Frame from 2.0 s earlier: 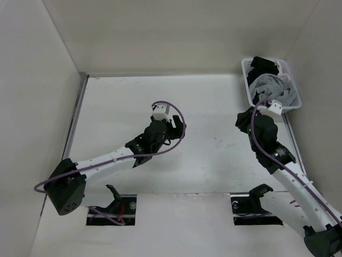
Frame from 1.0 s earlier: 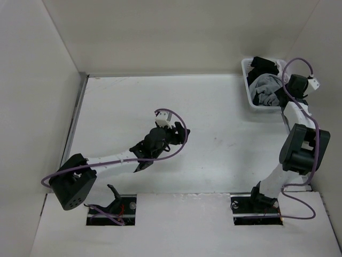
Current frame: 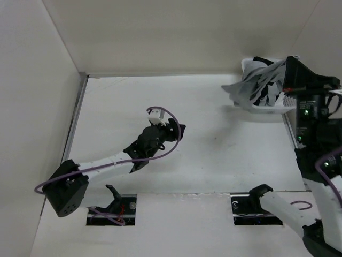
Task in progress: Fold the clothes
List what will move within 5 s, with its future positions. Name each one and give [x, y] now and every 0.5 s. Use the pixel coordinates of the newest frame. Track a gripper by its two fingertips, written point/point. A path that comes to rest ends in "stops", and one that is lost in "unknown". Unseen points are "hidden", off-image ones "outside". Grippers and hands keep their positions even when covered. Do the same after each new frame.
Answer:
gray tank top: [255, 82] [215, 156] [185, 125] [177, 115] [177, 115] [177, 115] [177, 115] [177, 125] [186, 142] [183, 114] [181, 125]
robot's left gripper: [173, 124]/[184, 125] [148, 111]/[160, 109] [156, 129]/[164, 129] [167, 147]/[174, 149] [167, 152]/[176, 154] [167, 152]/[170, 152] [157, 142]/[159, 142] [148, 132]/[150, 132] [143, 133]/[145, 132] [138, 120]/[140, 119] [133, 120]/[134, 119]
robot's right gripper: [291, 54]/[291, 54] [230, 58]/[230, 58] [174, 53]/[179, 54] [204, 105]/[205, 106] [203, 139]/[210, 141] [195, 136]/[200, 138] [192, 129]/[193, 130] [195, 121]/[195, 121] [206, 120]/[206, 120] [198, 91]/[198, 91] [201, 117]/[201, 117]

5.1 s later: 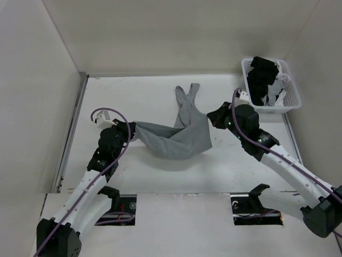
gray tank top: [181, 131] [181, 132] [181, 132] [183, 131] [183, 131] [182, 131] [181, 130] [179, 129] [178, 128] [178, 128] [184, 103]
robot's left gripper: [133, 124]/[134, 123] [133, 146]/[139, 141] [127, 146]/[132, 142] [132, 160]/[138, 157] [132, 159]/[136, 156] [136, 156]/[137, 155] [132, 146]/[134, 145] [124, 142]/[126, 141] [126, 143]/[127, 142] [128, 136]/[129, 135] [84, 71]/[85, 70]
robot's right gripper: [207, 114]/[207, 114] [202, 132]/[202, 132] [207, 109]/[211, 111] [209, 120]/[211, 121] [208, 125]/[210, 126] [206, 124]/[210, 125] [221, 133]/[226, 136] [216, 137]/[221, 139] [210, 140]/[213, 142] [214, 134]/[214, 134] [271, 83]/[271, 83]

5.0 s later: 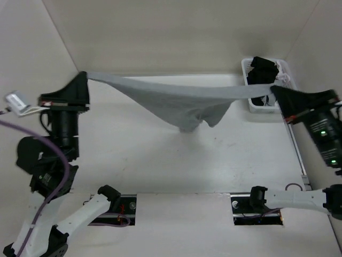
gray tank top: [184, 102] [175, 124] [180, 126] [174, 119] [167, 111] [168, 122] [169, 135] [170, 120] stops
robot's left gripper: [84, 71]/[85, 70] [95, 62]/[96, 61] [110, 42]/[111, 41] [75, 19]/[77, 17] [114, 110]/[115, 109] [107, 148]/[108, 147] [119, 117]/[120, 116] [125, 79]/[127, 77] [125, 105]/[131, 100] [118, 140]/[125, 134] [122, 141]/[126, 137]
robot's right gripper: [271, 83]/[271, 83] [252, 46]/[252, 46] [211, 24]/[211, 24] outside [211, 124]/[211, 124] [211, 176]/[211, 176] [218, 133]/[218, 133] [215, 92]/[215, 92] [209, 110]/[209, 110] [208, 143]/[214, 145] [208, 146]/[213, 149]

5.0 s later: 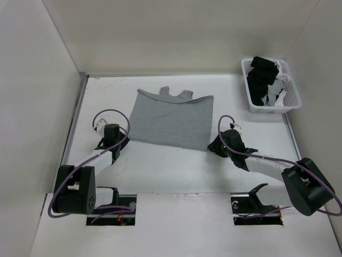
gray tank top: [171, 119] [171, 119] [171, 119] [171, 119] [171, 119] [171, 119] [171, 120] [170, 120] [166, 128] [161, 142] [171, 160]
robot's left gripper: [122, 141]/[126, 137] [122, 137]/[124, 135] [122, 139]/[125, 135] [123, 138]/[124, 137] [119, 128]/[120, 127] [123, 141]/[127, 137] [124, 137]/[125, 136] [122, 133]/[123, 132] [122, 132]/[123, 131] [88, 107]/[89, 107] [115, 121]/[116, 120]
robot's right gripper: [208, 146]/[213, 149] [205, 146]/[208, 148] [205, 147]/[208, 149] [205, 148]/[208, 150] [207, 150]/[208, 151] [206, 149]/[209, 151] [206, 149]/[210, 151] [206, 149]/[209, 150] [207, 146]/[207, 146] [240, 130]/[240, 130] [226, 129]/[226, 129]

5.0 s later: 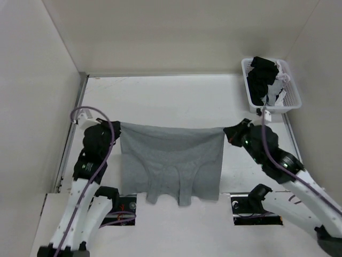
gray tank top: [171, 161] [172, 139] [171, 142] [171, 145] [172, 148] [172, 150] [175, 150] [180, 150] [171, 150] [168, 150] [168, 150]
robot's left gripper: [117, 122]/[118, 121] [128, 104]/[129, 103] [121, 116]/[122, 115] [120, 140]/[121, 139] [113, 152]/[116, 148] [150, 148]/[155, 146] [150, 138]/[154, 136] [154, 138]/[158, 136] [150, 129]/[153, 127] [129, 131]/[133, 127] [149, 141]/[155, 138]
robot's right gripper: [225, 128]/[225, 128] [216, 105]/[216, 105] [219, 123]/[219, 123] [217, 151]/[217, 151] [218, 151]/[224, 155] [212, 146]/[219, 151] [209, 146]/[209, 146] [219, 139]/[219, 139] [192, 138]/[192, 138] [147, 153]/[155, 152] [177, 144]/[177, 144]

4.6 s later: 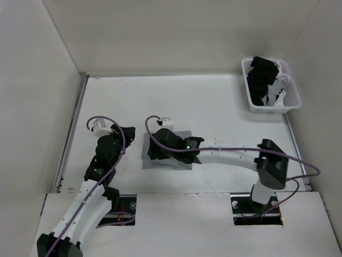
gray tank top: [168, 150] [168, 150] [168, 150] [168, 150] [168, 150] [168, 150] [168, 150] [160, 149] [148, 146] stops
robot's left gripper: [129, 132]/[134, 128] [149, 143]/[156, 140] [149, 140]/[157, 138] [153, 135]/[158, 133] [155, 132]/[157, 131] [155, 132]/[157, 131] [155, 131]/[156, 131] [154, 120]/[155, 119] [123, 130]/[125, 128] [133, 125]/[138, 120] [138, 151]/[143, 146]
robot's right gripper: [149, 152]/[158, 151] [178, 147]/[179, 147] [161, 164]/[167, 162] [157, 164]/[163, 162] [153, 163]/[160, 161] [153, 158]/[160, 156] [155, 160]/[155, 160] [149, 156]/[149, 156] [135, 161]/[135, 161] [146, 152]/[146, 152] [162, 151]/[162, 151]

